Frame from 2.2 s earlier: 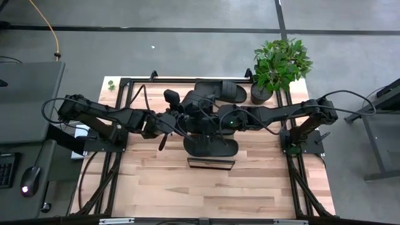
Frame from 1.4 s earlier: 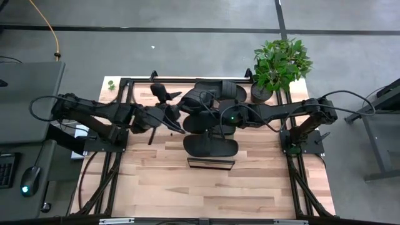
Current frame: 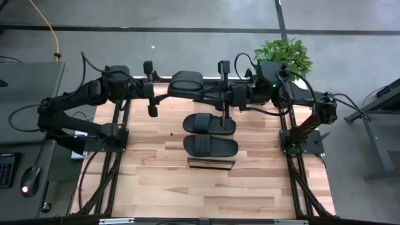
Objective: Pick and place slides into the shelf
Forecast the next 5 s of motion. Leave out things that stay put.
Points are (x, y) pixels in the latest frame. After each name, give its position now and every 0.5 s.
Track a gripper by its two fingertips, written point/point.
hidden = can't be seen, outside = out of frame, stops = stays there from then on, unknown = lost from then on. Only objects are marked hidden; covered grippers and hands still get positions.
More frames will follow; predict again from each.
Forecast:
black slide sandal: (197, 89) (191, 93) (191, 92) (188, 82) (181, 71) (172, 60) (173, 60) (175, 58) (175, 49) (176, 44) (177, 45)
robot's left gripper: (175, 83)/(176, 93) (184, 83)/(184, 93) (186, 85)/(185, 94) (181, 82)/(182, 86) (166, 68)/(167, 72) (153, 60)/(154, 64) (144, 56)/(145, 59) (152, 45)/(153, 48) (153, 37)/(153, 40) (148, 30)/(149, 32) (149, 29)/(149, 32)
robot's right gripper: (194, 99)/(193, 97) (191, 105)/(190, 103) (190, 104)/(189, 102) (189, 90)/(190, 84) (200, 82)/(202, 74) (210, 83)/(213, 76) (208, 81)/(210, 75) (208, 63)/(209, 59) (210, 54)/(211, 50) (205, 60)/(208, 57) (196, 59)/(200, 56)

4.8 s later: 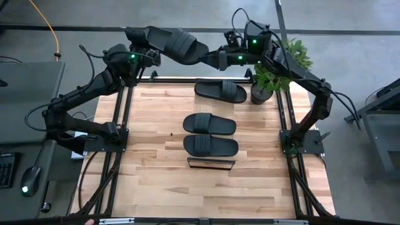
black slide sandal: (177, 46) (176, 45) (174, 44) (184, 55) (193, 65) (201, 75) (208, 84) (210, 90) (211, 96) (212, 100) (213, 102)
robot's left gripper: (149, 29)/(149, 32) (148, 29)/(149, 32) (148, 29)/(149, 32) (144, 23)/(149, 33) (114, 17)/(129, 29) (118, 21)/(132, 33) (124, 24)/(138, 36) (125, 25)/(138, 37) (126, 26)/(139, 38) stops
robot's right gripper: (198, 60)/(202, 57) (197, 57)/(199, 55) (198, 55)/(198, 55) (201, 57)/(202, 57) (220, 60)/(221, 60) (220, 84)/(221, 83) (229, 91)/(229, 91) (230, 101)/(230, 100) (230, 105)/(231, 105) (231, 109)/(232, 109) (231, 112)/(232, 112)

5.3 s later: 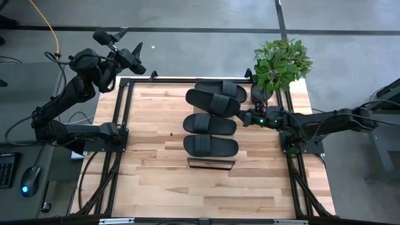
robot's left gripper: (130, 28)/(142, 41) (134, 29)/(146, 42) (137, 30)/(148, 43) (137, 30)/(148, 43) (137, 30)/(148, 43) (137, 30)/(148, 43) (139, 32)/(150, 45) stops
robot's right gripper: (233, 111)/(233, 111) (236, 114)/(238, 113) (233, 119)/(237, 117) (243, 115)/(247, 112) (233, 118)/(237, 110) (224, 104)/(229, 95) (220, 105)/(225, 97) (220, 105)/(224, 98) (222, 103)/(223, 102) (223, 102)/(224, 101) (220, 108)/(221, 106)

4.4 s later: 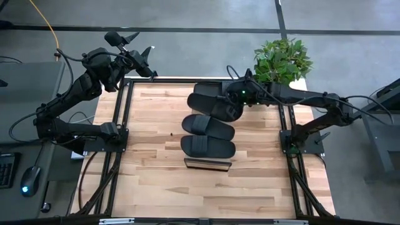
robot's left gripper: (140, 33)/(150, 46) (140, 33)/(150, 46) (140, 33)/(150, 46) (141, 33)/(151, 47) (152, 47)/(161, 61) (167, 77)/(167, 92) (166, 86)/(166, 99) (172, 105)/(168, 120) (167, 111)/(164, 127) (151, 108)/(149, 123) (148, 111)/(147, 125)
robot's right gripper: (224, 101)/(224, 100) (220, 108)/(221, 107) (219, 109)/(222, 103) (220, 106)/(225, 98) (215, 103)/(219, 95) (212, 100)/(216, 92) (212, 100)/(216, 93) (210, 109)/(213, 100) (229, 120)/(227, 109) (238, 127)/(236, 115) (253, 130)/(249, 118)

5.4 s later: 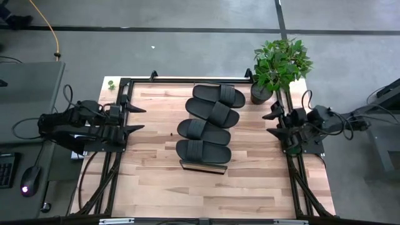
robot's left gripper: (147, 112)/(146, 126) (149, 115)/(148, 128) (149, 117)/(148, 129) (149, 117)/(148, 130) (149, 117)/(148, 130) (154, 119)/(153, 132) (154, 119)/(153, 132) (156, 120)/(155, 132) (157, 120)/(156, 133) (159, 124)/(158, 137) (161, 126)/(160, 138)
robot's right gripper: (265, 129)/(262, 118) (270, 129)/(266, 119) (270, 130)/(266, 119) (268, 131)/(264, 120) (265, 132)/(262, 122) (265, 132)/(262, 121) (263, 133)/(260, 122) (263, 133)/(260, 123) (262, 133)/(259, 123) (255, 135)/(253, 126) (252, 138)/(251, 129)

